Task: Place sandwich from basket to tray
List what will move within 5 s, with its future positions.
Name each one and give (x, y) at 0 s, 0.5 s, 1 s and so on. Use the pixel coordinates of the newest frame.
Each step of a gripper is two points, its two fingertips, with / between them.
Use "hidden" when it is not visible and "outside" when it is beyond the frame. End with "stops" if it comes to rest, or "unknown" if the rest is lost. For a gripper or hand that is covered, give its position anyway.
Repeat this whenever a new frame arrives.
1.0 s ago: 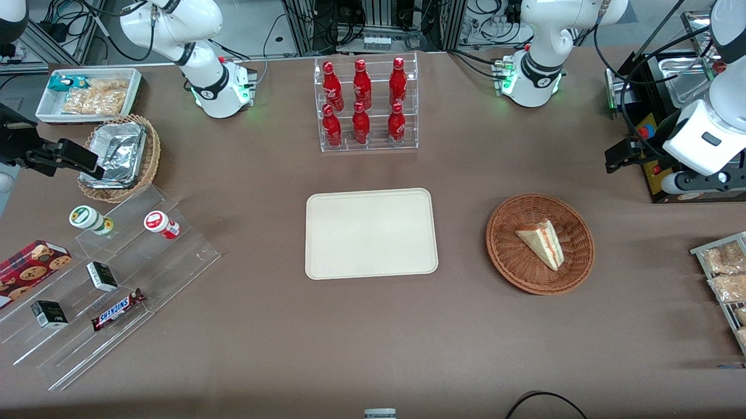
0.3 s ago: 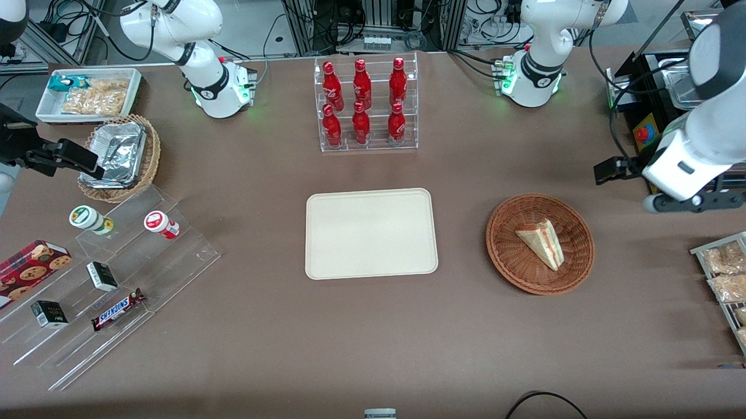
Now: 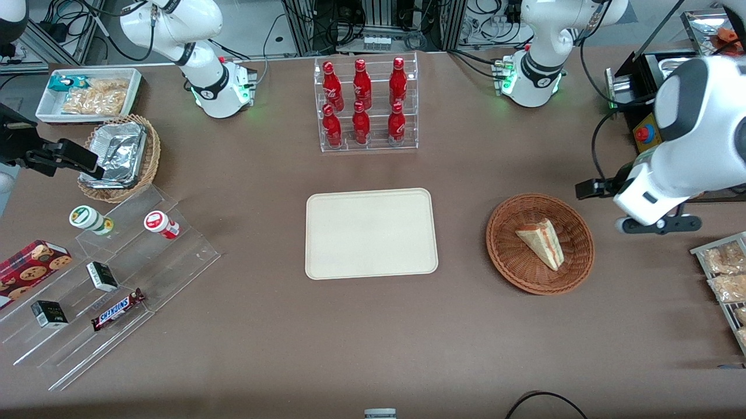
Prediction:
triangular sandwich: (542, 243) (542, 243) (542, 243) (542, 243) (542, 243) (542, 243) (542, 243) (533, 237) (523, 229) (476, 238) (415, 243)
gripper: (581, 196)/(623, 193) (560, 212)/(597, 210) (539, 229)/(570, 217) (532, 236)/(559, 219) (531, 238)/(554, 219) (531, 239)/(554, 220) (536, 240)/(550, 227) (545, 239)/(550, 234) (531, 215)/(536, 213) (468, 219)/(473, 218) (413, 224)/(418, 223)

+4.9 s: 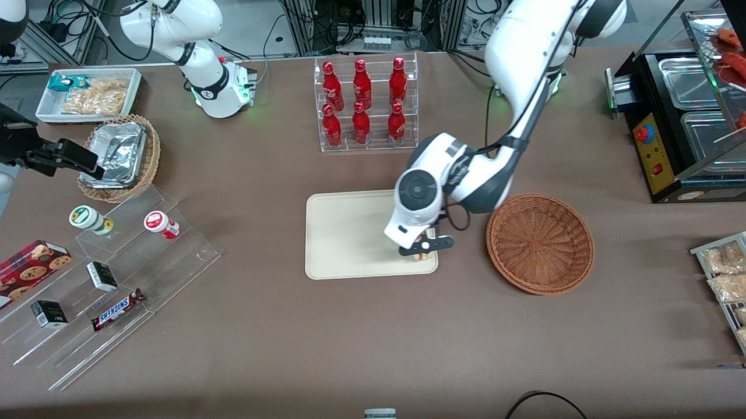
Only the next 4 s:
triangular sandwich: (420, 243) (382, 238) stops
gripper: (419, 224)/(424, 223) (379, 224)/(384, 223) (374, 224)/(380, 222) (362, 227)/(387, 221) (390, 222)/(425, 211) (462, 232)/(499, 223) (509, 216)/(547, 207) (561, 183)/(604, 178) (612, 156)/(659, 153)

